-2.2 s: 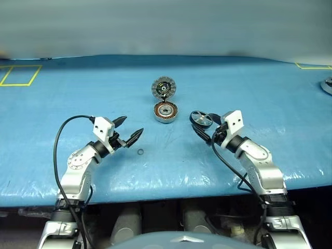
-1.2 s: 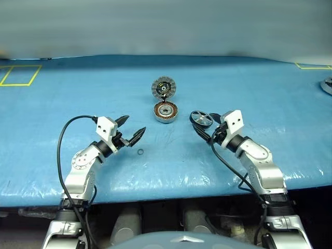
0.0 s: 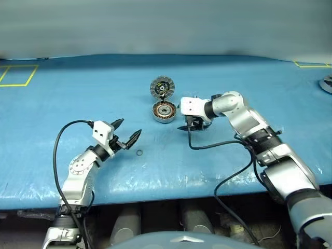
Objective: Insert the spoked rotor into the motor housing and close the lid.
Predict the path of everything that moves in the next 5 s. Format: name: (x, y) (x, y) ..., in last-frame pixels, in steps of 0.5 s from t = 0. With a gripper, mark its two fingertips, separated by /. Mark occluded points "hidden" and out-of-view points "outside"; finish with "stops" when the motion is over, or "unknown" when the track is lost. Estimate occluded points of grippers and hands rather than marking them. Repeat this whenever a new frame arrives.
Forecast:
motor housing with copper coils: (164, 112) (164, 112) (163, 113) (164, 115) (168, 127) (167, 140) (163, 143) (160, 145) stops
round metal motor lid: (162, 88) (163, 88) (161, 89) (162, 91) (167, 101) (168, 114) (159, 117) (152, 119) stops
small dark ring washer: (140, 153) (140, 153) (139, 153) (139, 153) (140, 153) (140, 153) (140, 153) (140, 153) (140, 153) (138, 151) (135, 144)
left gripper: (124, 119)/(142, 129) (118, 126)/(136, 135) (116, 125)/(134, 134) (114, 124)/(133, 133) (115, 121)/(134, 131) (119, 120)/(137, 132) (125, 126)/(141, 139) (130, 133)/(145, 148) (136, 144)/(146, 159) (137, 146)/(142, 152) (134, 141)/(139, 144)
right gripper: (177, 128)/(185, 114) (170, 128)/(176, 112) (166, 126)/(172, 112) (166, 126)/(172, 115) (170, 138)/(174, 127) (169, 149)/(175, 134) (166, 142)/(175, 123) (165, 135)/(178, 114) (175, 130)/(192, 117) (177, 134)/(192, 121) (178, 143)/(191, 129)

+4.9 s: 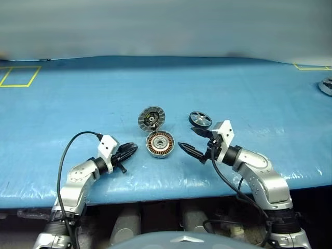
small dark ring washer: (134, 146) (144, 143) (156, 142) (160, 141) stops
left gripper: (134, 143)/(138, 146) (144, 140)/(148, 144) (156, 139)/(159, 144) (161, 138)/(163, 143) (160, 136)/(163, 144) (159, 135)/(162, 140) (158, 136)/(159, 138) stops
right gripper: (178, 143)/(190, 128) (179, 147)/(191, 133) (179, 153)/(191, 139) (179, 155)/(192, 141) (180, 155)/(192, 140) (180, 155)/(192, 140) (181, 155)/(193, 140) (181, 153)/(193, 139) (181, 152)/(194, 138) stops

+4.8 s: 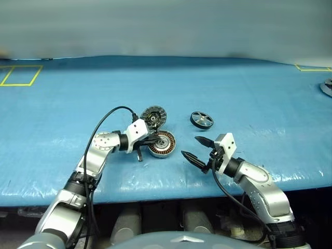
left gripper: (160, 137)/(161, 139) (159, 135)/(160, 137) (153, 136)/(154, 138) (155, 138)/(156, 140) (157, 139)/(158, 141) (160, 138)/(162, 140) (161, 138)/(162, 141) (162, 138)/(163, 141) (163, 137)/(165, 140) (164, 137)/(165, 139) (160, 137)/(161, 139)
right gripper: (181, 151)/(195, 137) (181, 150)/(194, 136) (181, 151)/(195, 137) (182, 151)/(195, 138) (182, 152)/(196, 138) (182, 153)/(196, 139) (182, 153)/(196, 139) (182, 153)/(196, 140) (182, 153)/(196, 140) (183, 153)/(196, 140) (189, 140)/(201, 131)

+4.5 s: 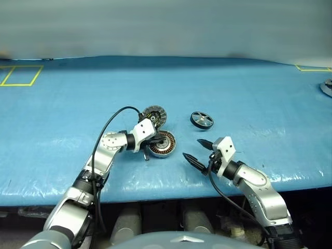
spoked rotor: (202, 120) (201, 120) (201, 120) (201, 120) (200, 121) (199, 121) (198, 121) (198, 121) (195, 121) (193, 121) (190, 121)
left gripper: (164, 137)/(165, 139) (159, 137)/(161, 139) (155, 138)/(156, 139) (154, 137)/(155, 138) (154, 135)/(155, 137) (152, 135)/(154, 137) (151, 136)/(153, 138) stops
right gripper: (183, 153)/(197, 140) (190, 139)/(201, 130) (197, 125)/(206, 120) (199, 122)/(209, 117) (197, 127)/(209, 119) (197, 128)/(207, 120) (198, 126)/(206, 120) (198, 126)/(204, 121) (196, 125)/(201, 121) (195, 125)/(199, 120) (193, 125)/(197, 121)

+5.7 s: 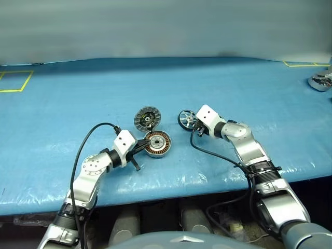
spoked rotor: (188, 120) (188, 121) (187, 123) (187, 125) (187, 128) (187, 127) (187, 127) (185, 126) (175, 128) (166, 135) (164, 137)
left gripper: (149, 139)/(150, 141) (149, 139)/(151, 141) (149, 138)/(150, 141) (148, 139)/(150, 141) (148, 140)/(149, 142) (149, 138)/(151, 140) (151, 137)/(152, 139) (150, 138)/(152, 140) (147, 142)/(149, 144) (145, 144)/(147, 145) (144, 144)/(145, 145)
right gripper: (191, 125)/(195, 120) (190, 125)/(195, 121) (191, 124)/(195, 120) (191, 123)/(196, 118) (190, 122)/(195, 117) (191, 125)/(195, 121) (192, 127)/(195, 124) (190, 129)/(192, 127) (180, 132)/(182, 129) (172, 138)/(173, 135) (169, 140)/(171, 138)

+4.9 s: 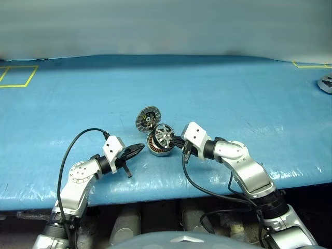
round metal motor lid: (148, 119) (149, 119) (148, 119) (148, 119) (148, 119) (149, 119) (150, 119) (152, 122) (157, 129) (162, 136) (163, 138)
left gripper: (144, 144)/(145, 145) (144, 144)/(145, 145) (143, 143)/(144, 145) (142, 142)/(144, 144) (139, 143)/(140, 145) (139, 142)/(140, 144) (129, 122)/(131, 124) (136, 111)/(138, 113) (150, 120)/(152, 121) (164, 128)/(166, 130) (165, 133)/(166, 135)
right gripper: (170, 140)/(171, 137) (169, 141)/(170, 138) (168, 146)/(172, 136) (162, 134)/(164, 130) (152, 142)/(153, 140) (155, 142)/(156, 140) (174, 134)/(175, 132) (185, 135)/(187, 133) (188, 134)/(189, 132) stops

